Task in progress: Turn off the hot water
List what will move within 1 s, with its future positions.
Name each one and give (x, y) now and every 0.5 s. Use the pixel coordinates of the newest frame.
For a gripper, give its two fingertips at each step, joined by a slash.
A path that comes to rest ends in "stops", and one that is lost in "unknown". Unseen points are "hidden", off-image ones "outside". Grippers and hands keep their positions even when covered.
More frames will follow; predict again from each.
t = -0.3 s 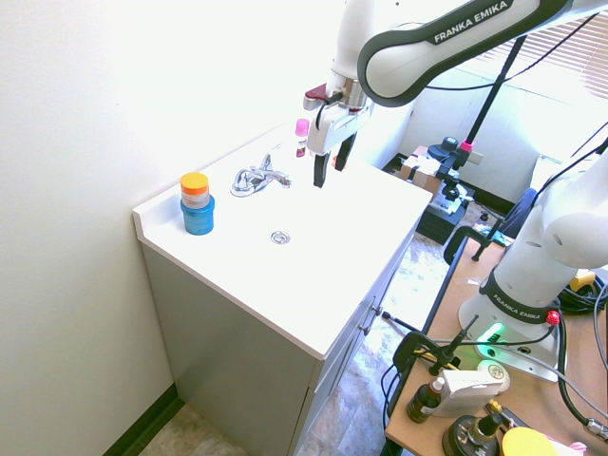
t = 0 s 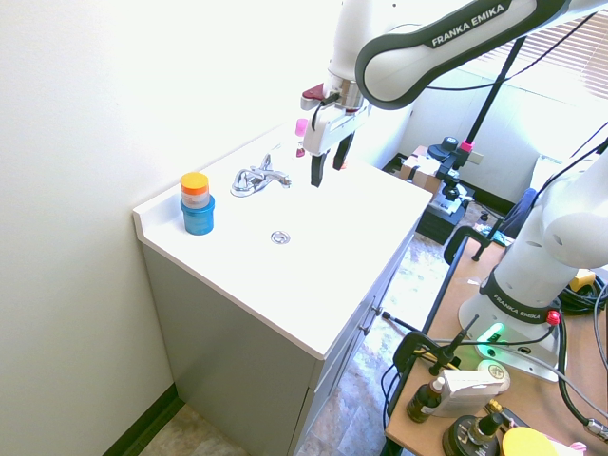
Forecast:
robot gripper: (316, 185)/(336, 169) (278, 175)/(301, 156) (265, 171)/(289, 152)

